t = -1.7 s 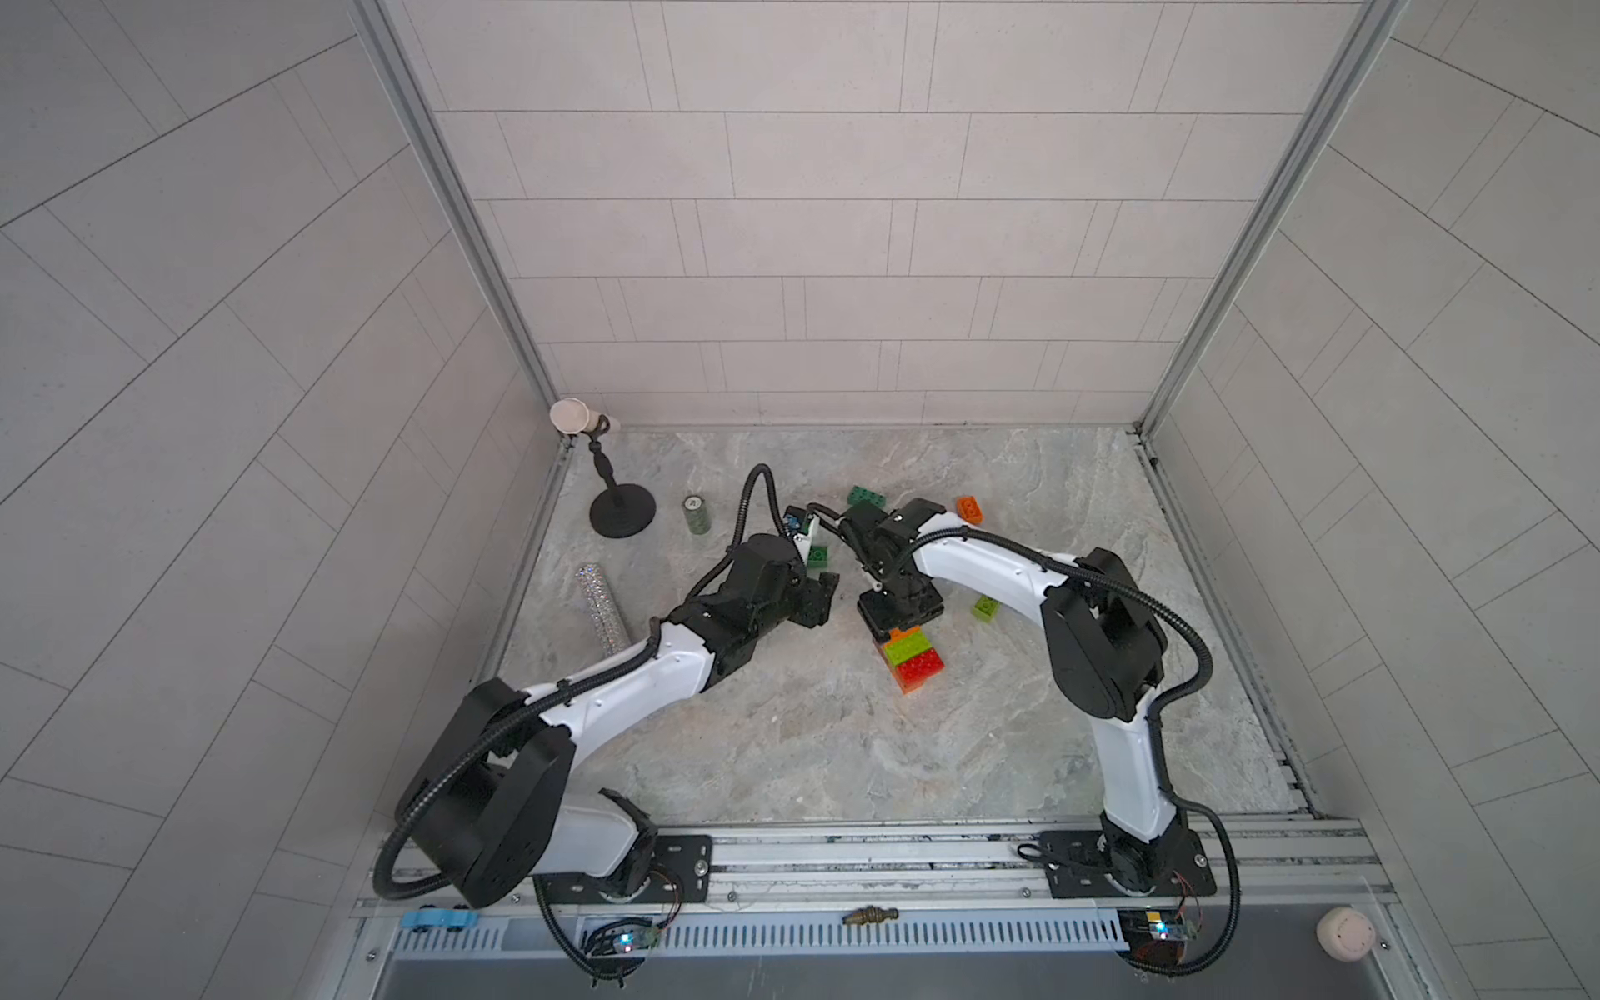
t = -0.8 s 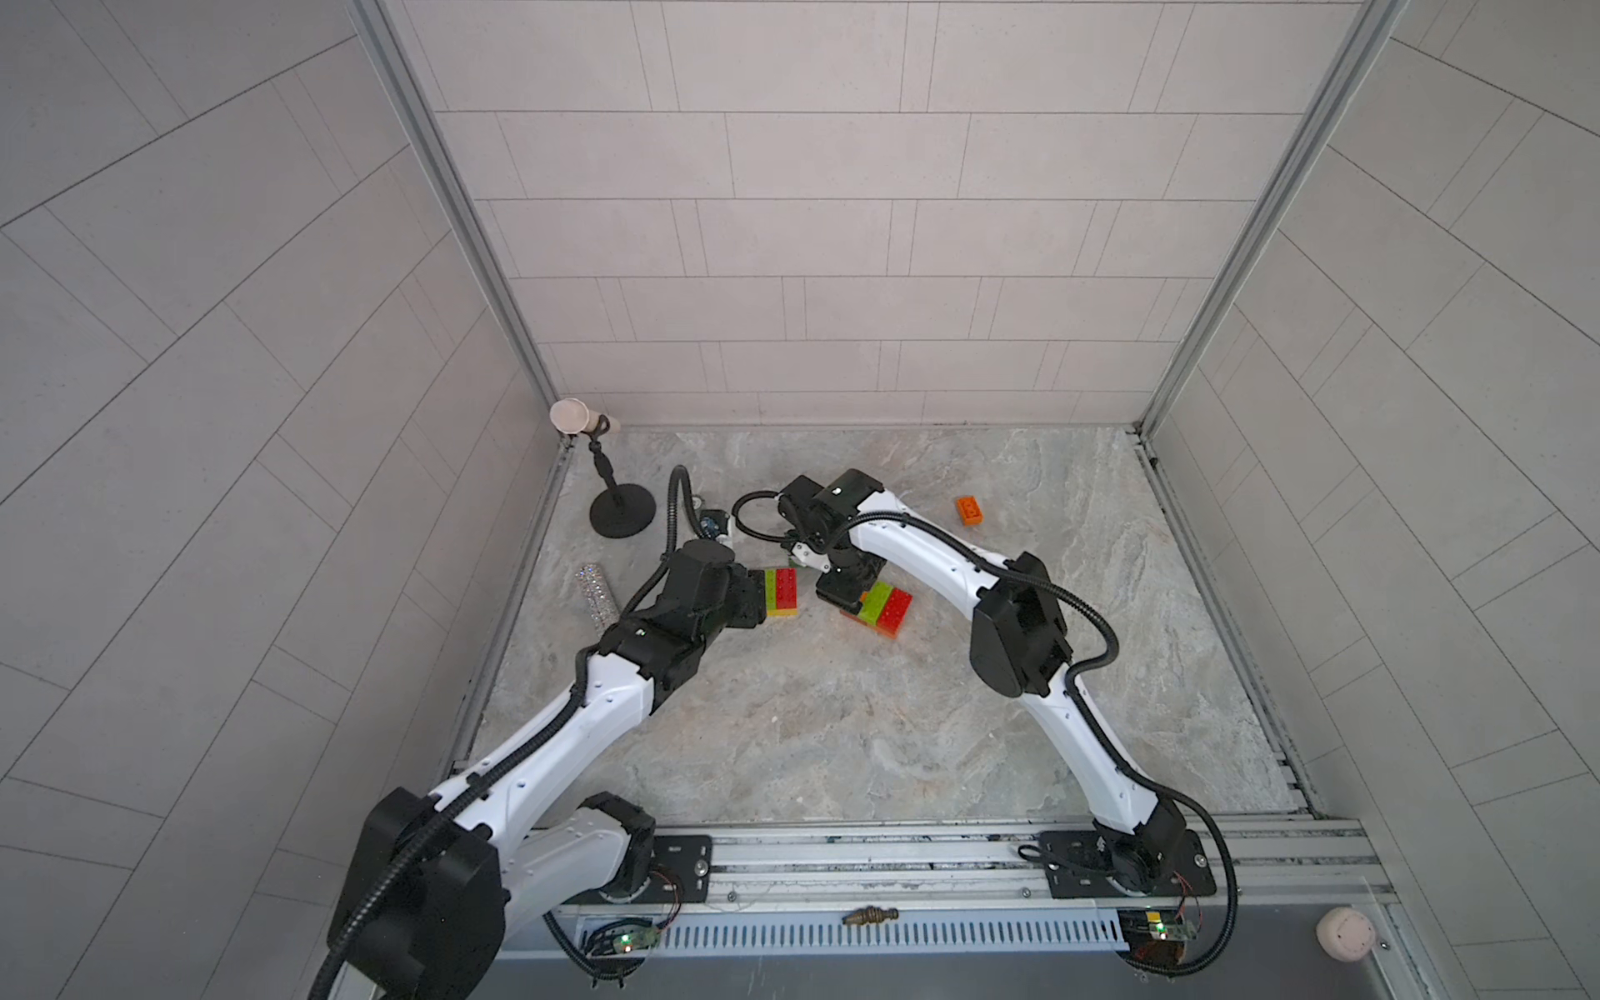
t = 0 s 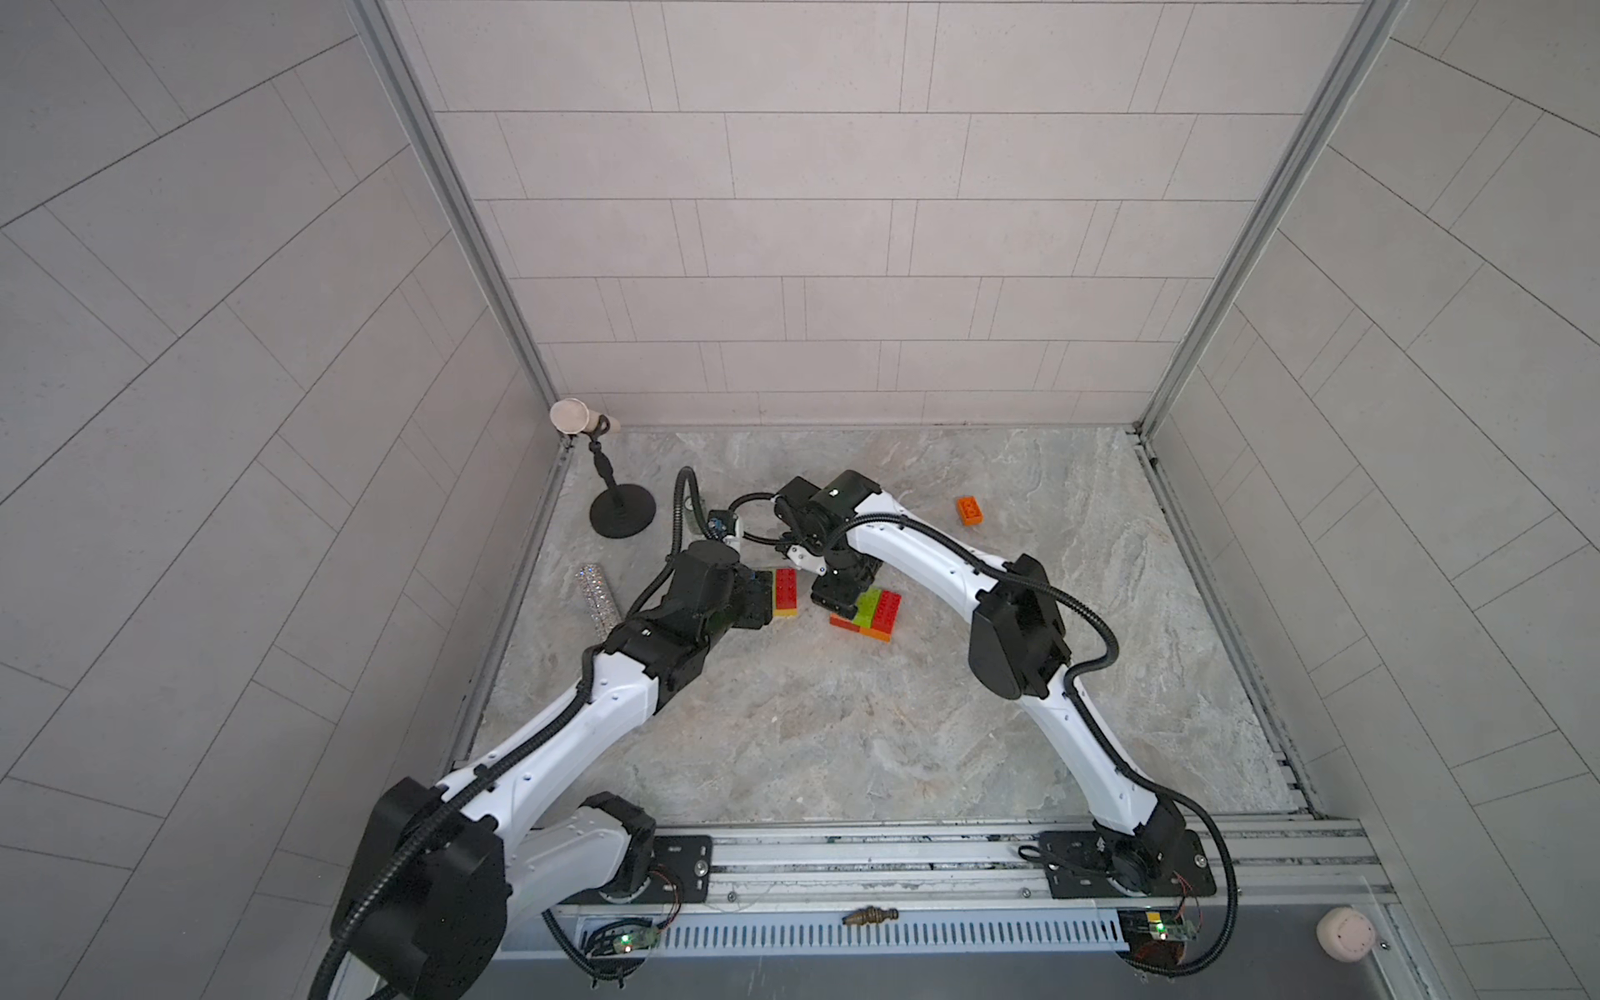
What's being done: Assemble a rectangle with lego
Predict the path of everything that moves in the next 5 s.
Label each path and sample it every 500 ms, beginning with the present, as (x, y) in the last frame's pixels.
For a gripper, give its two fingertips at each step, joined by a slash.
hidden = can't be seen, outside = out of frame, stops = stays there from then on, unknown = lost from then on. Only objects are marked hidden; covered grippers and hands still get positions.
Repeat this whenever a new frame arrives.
orange, lime and red lego assembly: (865, 610) (863, 612) (863, 612) (865, 610) (860, 595) (854, 581) (852, 577) (850, 577) (854, 588) (862, 599) (861, 600)
right gripper: (815, 597)/(850, 615) (838, 609)/(861, 643) (846, 623)/(860, 665) (849, 612)/(857, 654) (842, 594)/(849, 635) (836, 581)/(843, 621) (840, 575)/(846, 617) (834, 557)/(870, 568) (839, 572)/(882, 573) (847, 590)/(891, 588) (857, 586)/(885, 607)

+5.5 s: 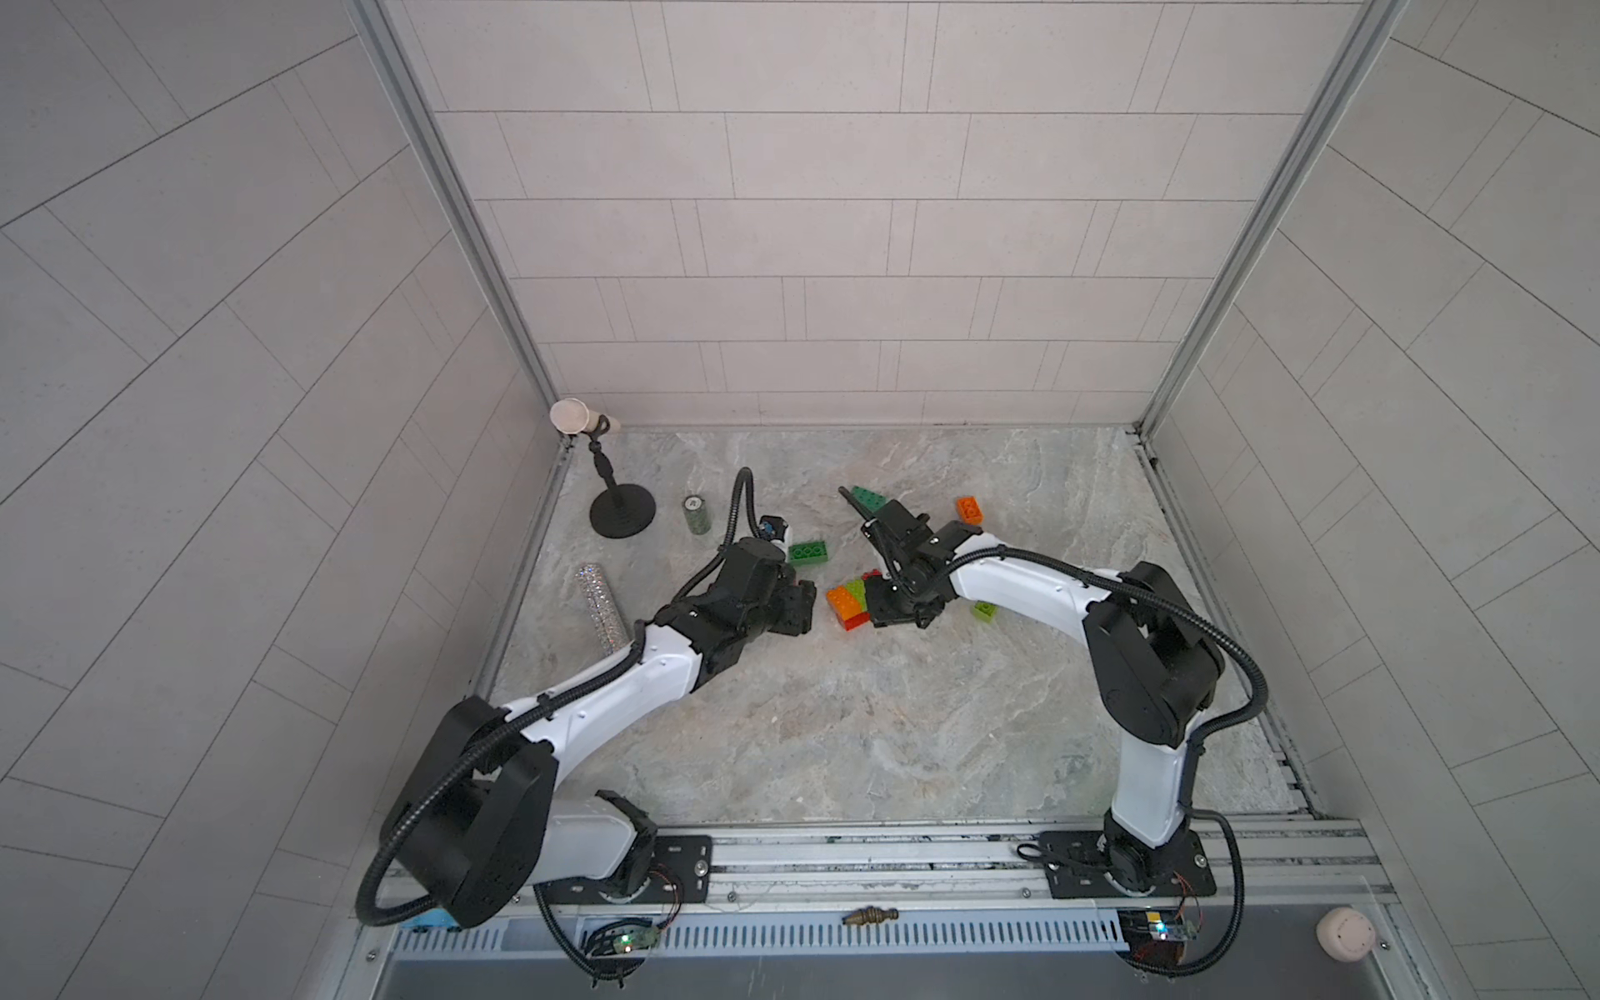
orange, lime and red lego assembly: (860, 600) (865, 602) (870, 605) (877, 642) (881, 668) (877, 677) (874, 677) (870, 677) stops
left gripper: (815, 585)/(808, 630) (836, 586)/(829, 631) (857, 587)/(850, 632) (860, 598)/(850, 642) (860, 615)/(851, 658) (859, 643)/(854, 685) (853, 661)/(849, 703) (848, 666)/(846, 709) (852, 653)/(848, 694) stops
right gripper: (868, 580)/(877, 625) (874, 566)/(884, 609) (880, 552)/(890, 592) (893, 588)/(901, 628) (900, 611)/(905, 651) (912, 618)/(907, 658) (924, 632)/(911, 671) (919, 636)/(905, 674) (906, 658)/(897, 698) (895, 675)/(890, 717) (898, 669)/(893, 712)

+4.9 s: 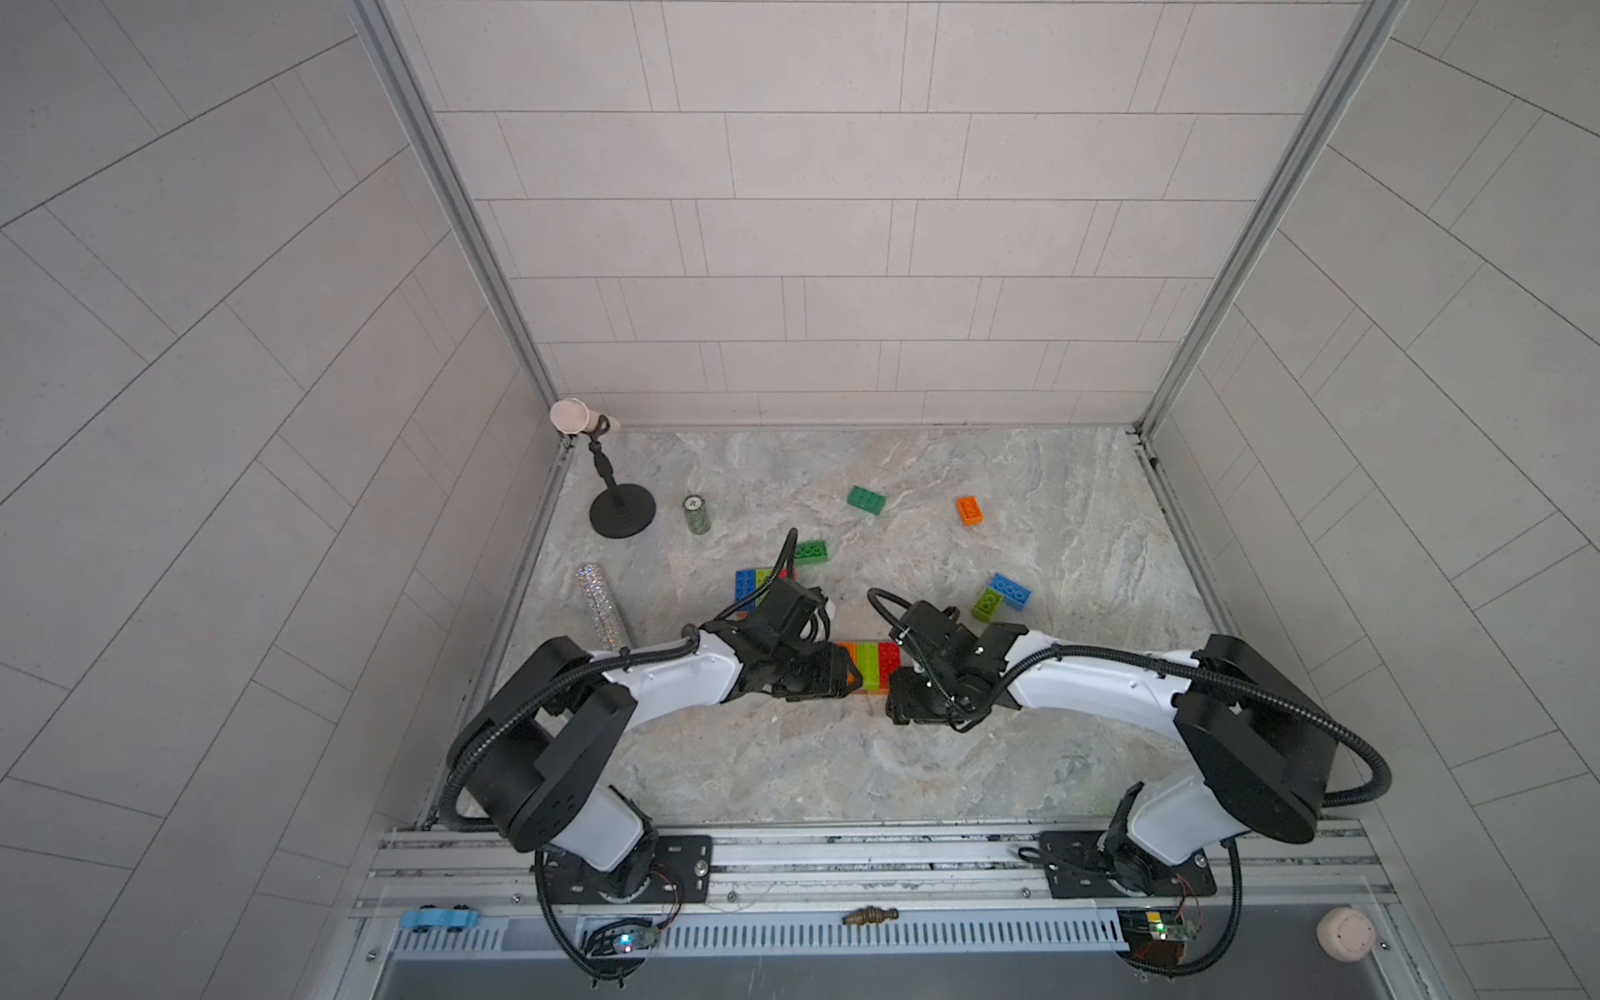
orange, lime and red lego assembly: (865, 667) (865, 665) (864, 665) (863, 655) (862, 628) (860, 597) stops
left gripper: (852, 652)/(848, 692) (850, 660)/(848, 702) (850, 659)/(848, 702) (848, 648)/(848, 691) (845, 623)/(848, 664) (845, 592)/(845, 630) (849, 584)/(848, 624) (840, 571)/(836, 612) (822, 568)/(815, 611) (802, 571)/(793, 616) (763, 542)/(760, 595)
right gripper: (895, 675)/(890, 717) (908, 645)/(903, 690) (895, 630)/(894, 675) (890, 626)/(892, 670) (886, 600)/(890, 643) (883, 570)/(885, 612) (879, 570)/(879, 612) (912, 554)/(912, 596) (948, 565)/(964, 599) (968, 600)/(1010, 620) (968, 597)/(1008, 615)

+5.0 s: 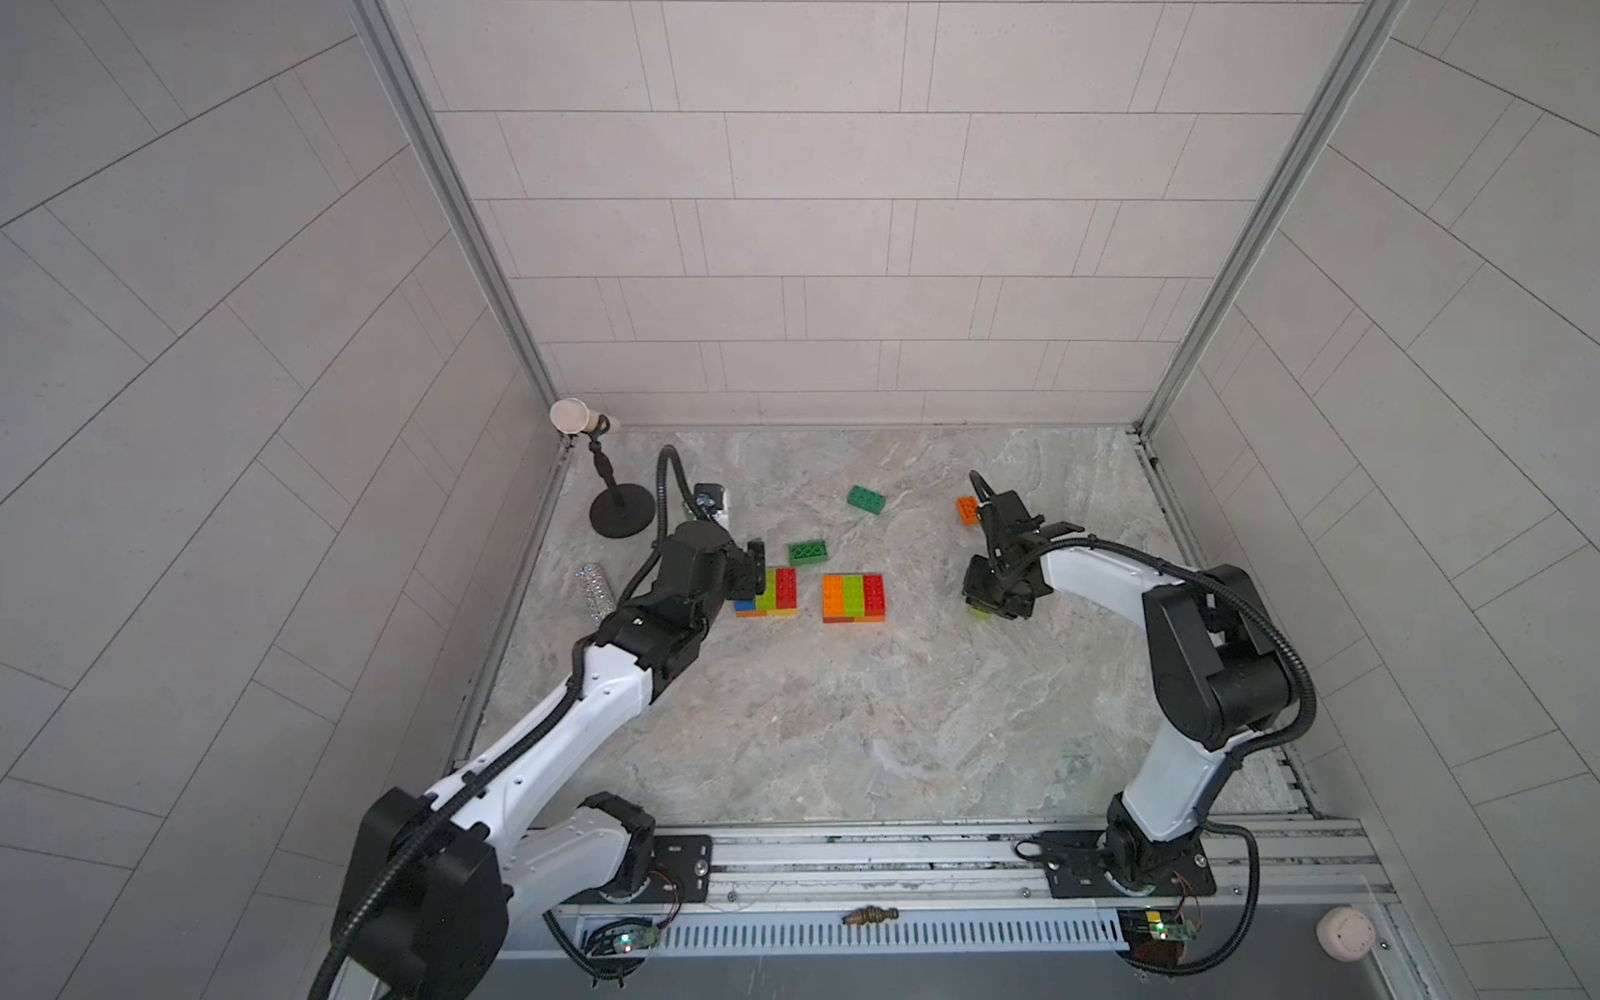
lime green lego brick: (983, 605) (938, 564) (914, 552) (904, 559) (900, 562) hidden hidden (917, 642) stops
left gripper: (763, 542)/(760, 595) (854, 569)/(830, 615) (898, 579)/(863, 617) (910, 576)/(872, 607) (914, 589)/(888, 609) (912, 620)/(916, 625) (910, 651)/(944, 639) (918, 657)/(958, 642) (877, 623)/(903, 626) (801, 566)/(803, 599) (763, 535)/(753, 585)
right gripper: (968, 597)/(1008, 615) (925, 555)/(954, 572) (902, 543)/(927, 560) (892, 554)/(919, 569) (909, 551)/(936, 567) (956, 538)/(981, 556) (1003, 525)/(1026, 545) (1011, 527)/(1033, 547) (979, 560)/(1006, 573) (928, 609)/(963, 612) (904, 641)/(943, 635)

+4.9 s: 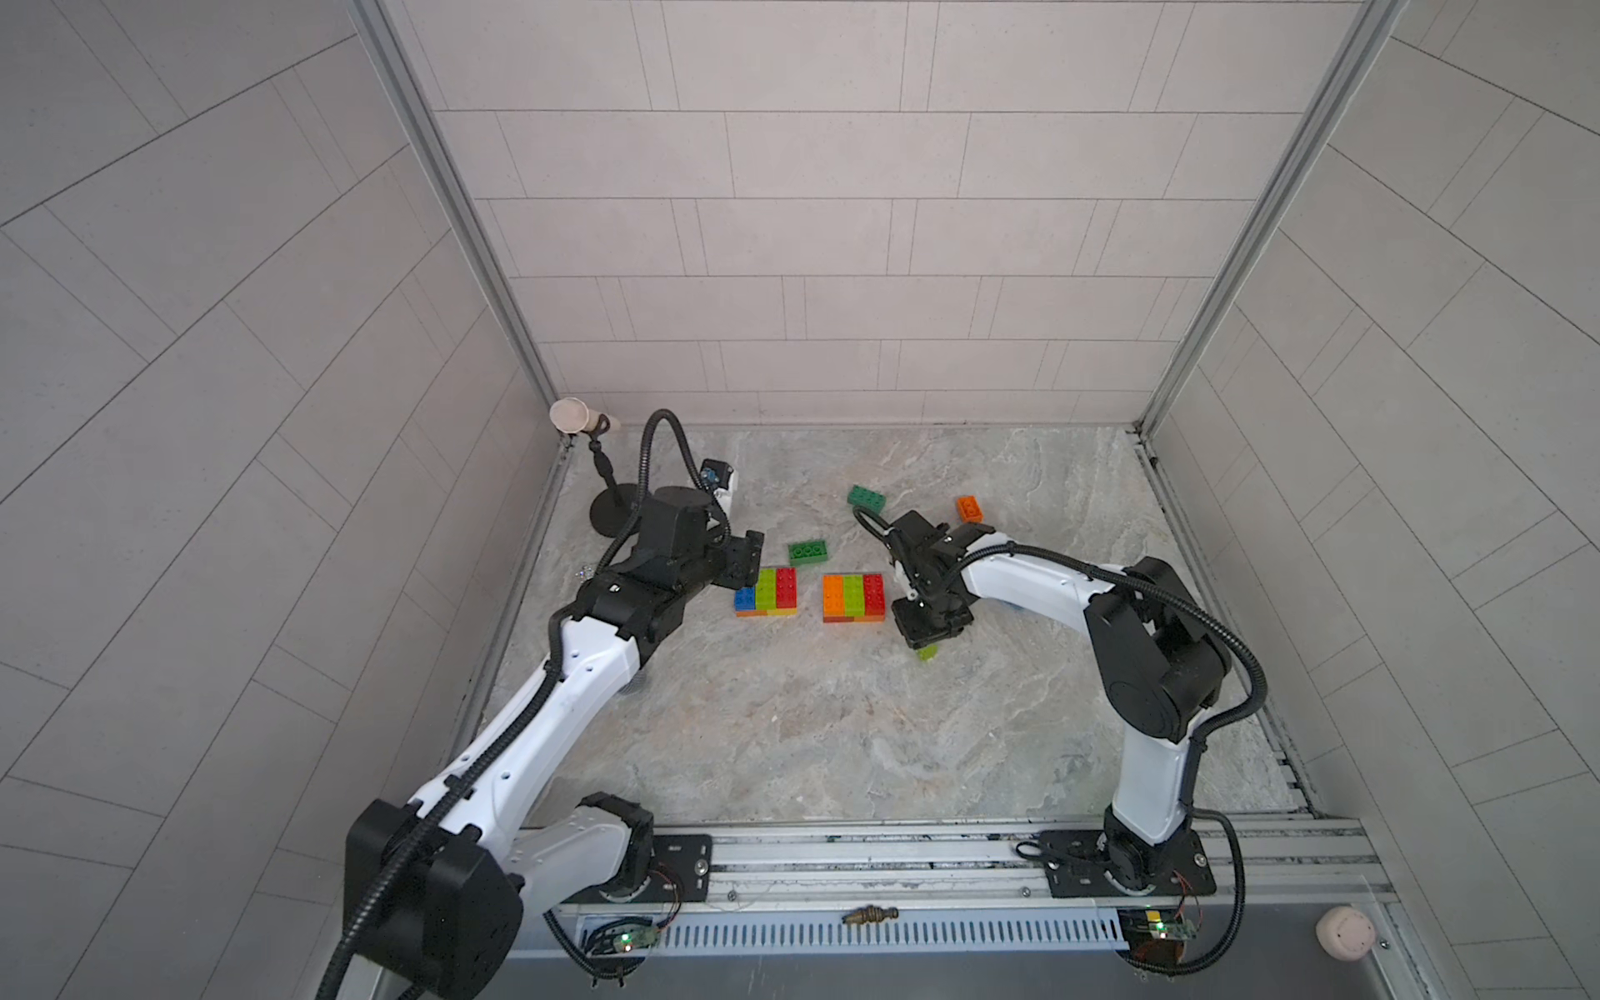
left gripper: (760, 535)/(750, 585) (774, 537)/(763, 586) (788, 540)/(775, 587) (803, 542)/(788, 587) (821, 545)/(804, 596) (827, 597)/(809, 643) (858, 620)/(836, 659) (897, 632)/(869, 664) (927, 645)/(900, 666) (924, 656)/(928, 659) (921, 668)/(955, 651)
right gripper: (905, 640)/(945, 632) (902, 646)/(937, 645) (898, 652)/(930, 657) (895, 657)/(923, 670) (926, 651)/(958, 662) (926, 654)/(963, 654) (922, 643)/(957, 646) (918, 629)/(950, 637) (923, 613)/(952, 625) (962, 589)/(990, 602) (1002, 565)/(1028, 580)

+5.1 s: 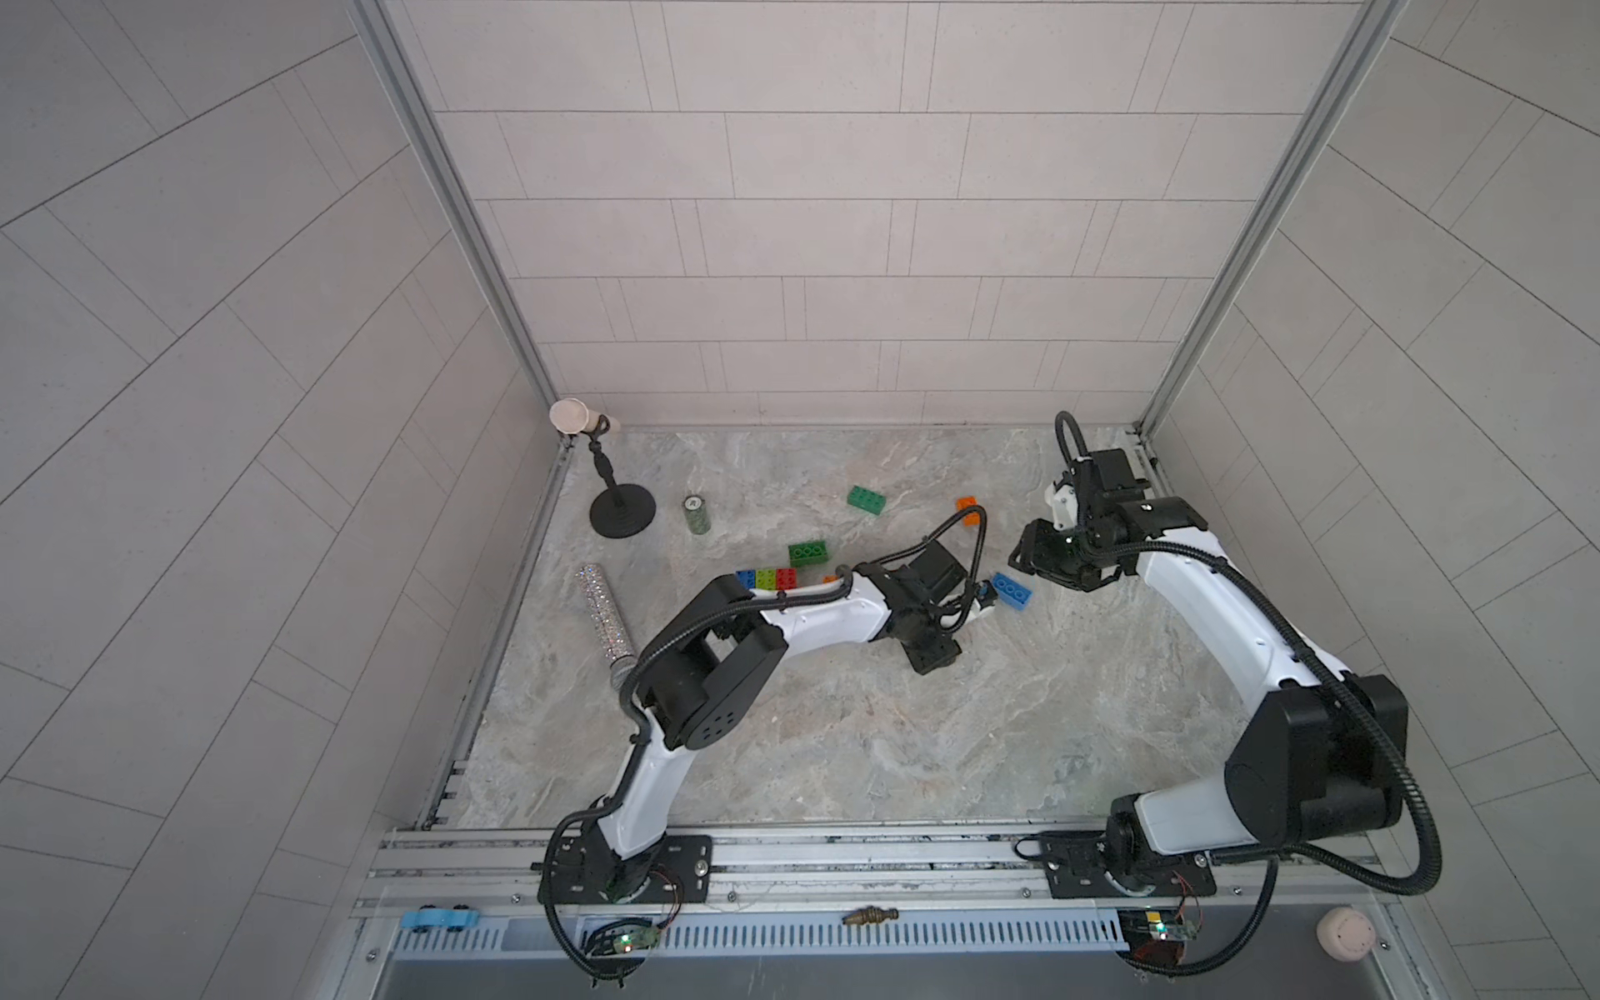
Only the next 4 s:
orange lego brick: (968, 510) (968, 510) (968, 510) (967, 510) (965, 510) (957, 509) (919, 498) (903, 482) (895, 480)
dark green lego brick: (808, 552) (808, 552) (808, 552) hidden (812, 552) (815, 548) (843, 523) (858, 507) (863, 499)
left gripper: (920, 670)/(960, 650) (907, 670)/(946, 649) (877, 644)/(903, 632) (845, 574)/(824, 618) (834, 548)/(819, 597) (834, 537)/(822, 586) (866, 512)/(854, 553) (877, 494)/(869, 526) (881, 481)/(876, 511)
right gripper: (1010, 560)/(1035, 575) (996, 542)/(1024, 556) (965, 504)/(995, 518) (945, 513)/(987, 512) (945, 513)/(985, 511) (939, 502)/(976, 506) (909, 482)/(936, 505) (899, 462)/(919, 495) (894, 459)/(913, 495)

